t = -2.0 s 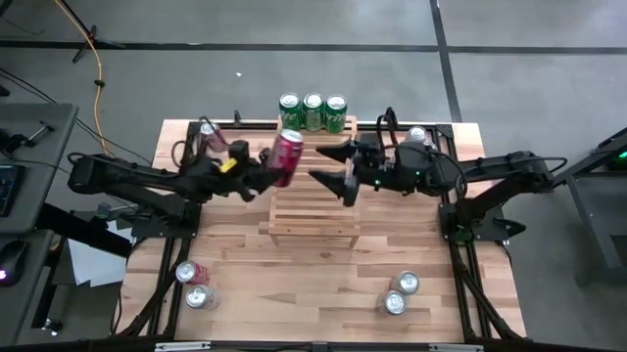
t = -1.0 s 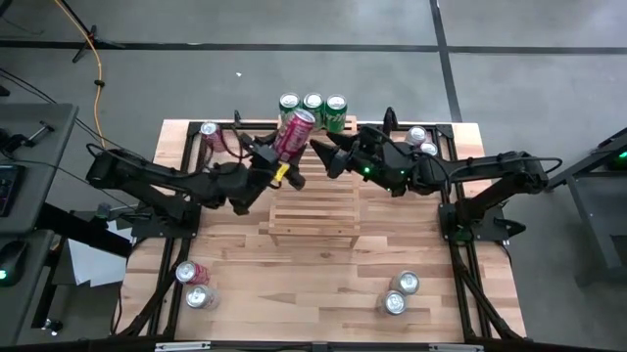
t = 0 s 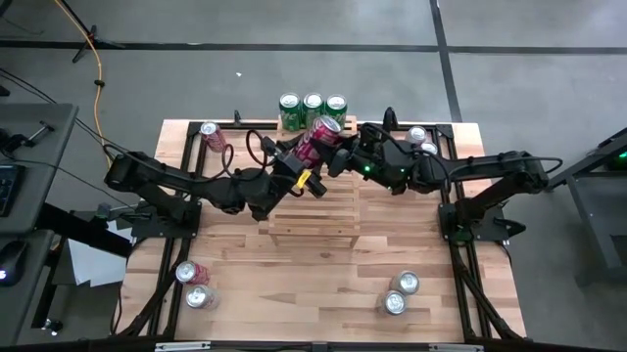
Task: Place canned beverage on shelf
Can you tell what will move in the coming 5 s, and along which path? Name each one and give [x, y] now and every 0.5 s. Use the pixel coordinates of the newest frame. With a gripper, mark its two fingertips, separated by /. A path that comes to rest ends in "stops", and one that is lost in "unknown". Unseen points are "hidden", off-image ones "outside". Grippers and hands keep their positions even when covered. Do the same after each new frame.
red soda can: [316, 141] [325, 138] [338, 151] [307, 156] [292, 134] stops
robot's left gripper: [308, 134]/[327, 150] [295, 131]/[318, 155] [240, 133]/[263, 147] [231, 121]/[236, 142] [254, 119]/[249, 141] [248, 110]/[245, 131] [247, 106]/[245, 126] stops
robot's right gripper: [313, 140]/[323, 135] [326, 138]/[336, 128] [333, 155]/[344, 141] [295, 151]/[308, 138] [283, 136]/[296, 123] [286, 131]/[300, 120] [287, 131]/[301, 120] [285, 132]/[300, 121] [284, 134]/[301, 121] [287, 132]/[303, 116] [310, 136]/[324, 117]

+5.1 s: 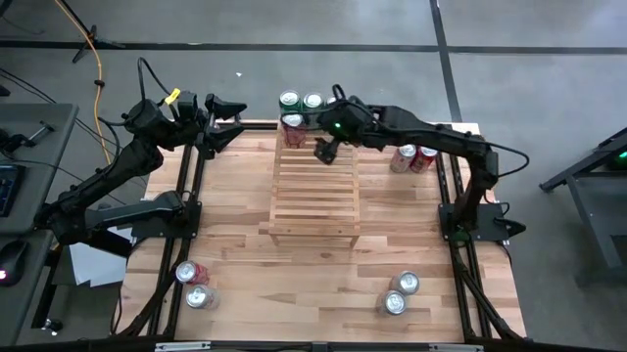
robot's left gripper: [247, 106]/[245, 125] [246, 105]/[246, 122] [228, 108]/[248, 113] [201, 123]/[225, 123] [209, 122]/[233, 119] [196, 135]/[221, 129] [193, 144]/[216, 136] [194, 140]/[214, 129] [196, 136]/[216, 126] [196, 138]/[215, 127] [202, 135]/[216, 127]
robot's right gripper: [318, 139]/[331, 119] [355, 154]/[372, 140] [358, 144]/[373, 134] [358, 144]/[373, 133] [359, 146]/[374, 134] stops

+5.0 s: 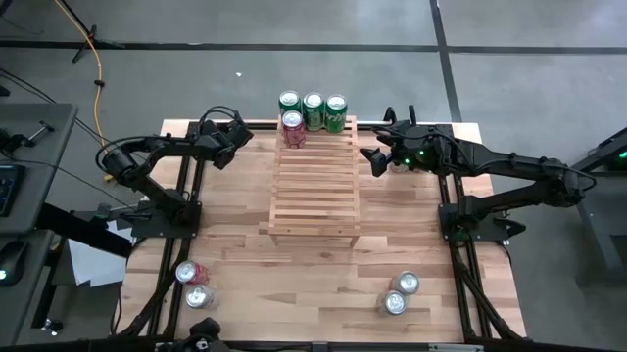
red soda can: hidden [229, 137] [234, 142] [247, 154] [278, 173] [304, 176] [310, 178] [323, 180] [361, 176] [352, 154] [330, 138]
robot's left gripper: [202, 135]/[216, 127] [211, 131]/[226, 126] [237, 137]/[250, 142] [242, 140]/[243, 155] [279, 160]/[275, 178] [307, 162]/[307, 181] [308, 161]/[310, 180] [299, 158]/[301, 183] [285, 155]/[289, 174] [282, 133]/[278, 151] [276, 124]/[274, 141]
robot's right gripper: [360, 149]/[375, 138] [360, 149]/[375, 138] [357, 159]/[369, 147] [344, 158]/[346, 146] [310, 182]/[311, 166] [302, 194]/[305, 173] [302, 192]/[305, 173] [315, 193]/[317, 174] [361, 195]/[366, 180] [340, 159]/[347, 145] [316, 144]/[327, 131]

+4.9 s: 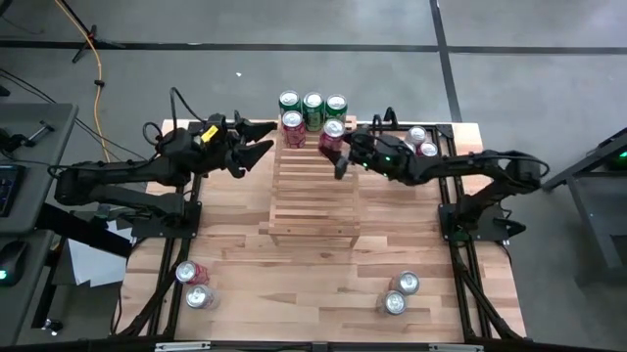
robot's right gripper: [320, 145]/[330, 132] [312, 148]/[322, 135] [311, 149]/[323, 134] [313, 144]/[325, 129] [316, 138]/[329, 123] [318, 134]/[335, 120] [320, 134]/[338, 123] [320, 134]/[338, 125] [319, 132]/[336, 123] [317, 133]/[331, 125] [312, 136]/[325, 124]

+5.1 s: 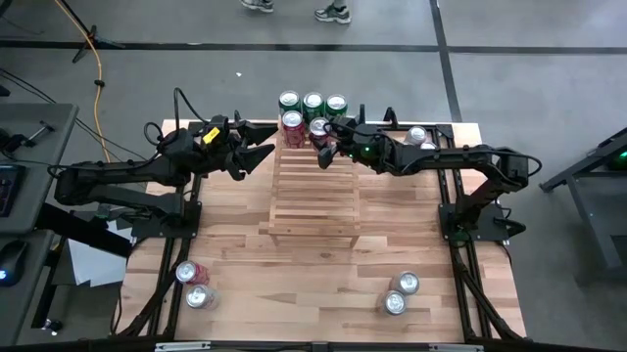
robot's left gripper: [278, 129]/[275, 145] [278, 128]/[275, 145] [278, 128]/[275, 144] [278, 128]/[275, 144] [278, 128]/[277, 146] [276, 136]/[286, 153] [269, 142]/[284, 158] [268, 140]/[283, 157] [263, 134]/[277, 152] [265, 140]/[264, 154] [265, 159]/[265, 159]
robot's right gripper: [310, 136]/[323, 124] [311, 130]/[325, 120] [308, 132]/[324, 120] [310, 132]/[327, 117] [336, 131]/[352, 113] [336, 149]/[337, 148] [325, 152]/[325, 152] [324, 144]/[324, 144] [339, 147]/[339, 147] [365, 156]/[365, 156] [364, 156]/[364, 156]

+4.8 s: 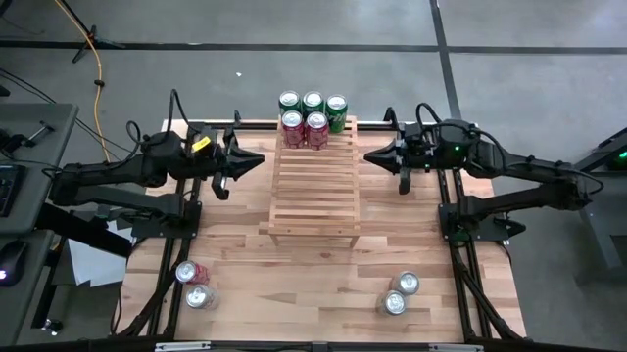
robot's left gripper: [265, 158]/[265, 158] [265, 159]/[265, 160] [266, 169]/[263, 175] [273, 163]/[266, 188] [231, 199]/[230, 225] [187, 245]/[200, 267] [173, 261]/[197, 272] [174, 263]/[199, 271] [179, 268]/[204, 274] [180, 271]/[204, 276] [183, 264]/[203, 270]

